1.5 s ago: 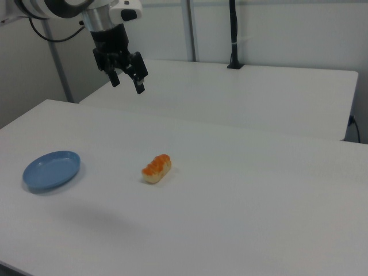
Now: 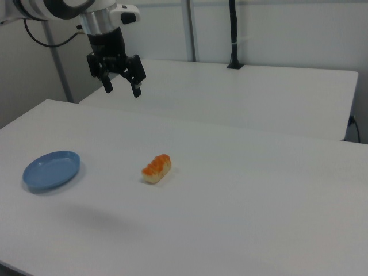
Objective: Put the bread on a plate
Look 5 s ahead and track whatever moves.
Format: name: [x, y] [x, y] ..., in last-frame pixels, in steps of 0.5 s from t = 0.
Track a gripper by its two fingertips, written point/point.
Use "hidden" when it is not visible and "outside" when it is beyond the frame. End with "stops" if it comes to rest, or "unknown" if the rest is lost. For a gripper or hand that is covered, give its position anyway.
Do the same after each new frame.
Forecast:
orange-topped bread roll: [157, 168] [157, 168] [157, 168] [157, 168] [157, 168] [157, 168] [157, 168] [157, 168] [127, 156] [91, 142] [52, 149]
gripper: [138, 96]/[112, 92] [138, 97]/[112, 93] [137, 101]/[111, 98] [138, 117]/[117, 111] [154, 145]/[135, 140] [164, 161]/[145, 156] [168, 170]/[150, 165] [165, 175]/[153, 171] [144, 158]/[135, 155] [97, 146]/[88, 145] [58, 153]/[50, 152]

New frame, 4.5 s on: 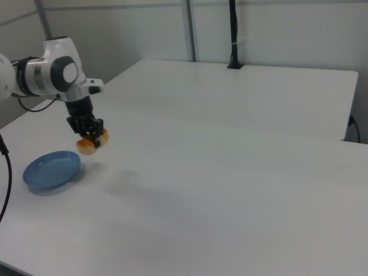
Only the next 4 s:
orange-topped bread roll: [93, 142] [53, 149] [51, 156] [51, 164] [51, 170] stops
gripper: [99, 146]/[91, 145] [59, 152]/[51, 151] [55, 168]/[47, 167] [56, 170]/[48, 169] [58, 167]/[44, 164] [68, 143]/[54, 140] [90, 107]/[72, 105] [127, 92]/[103, 92] [141, 94]/[117, 92]

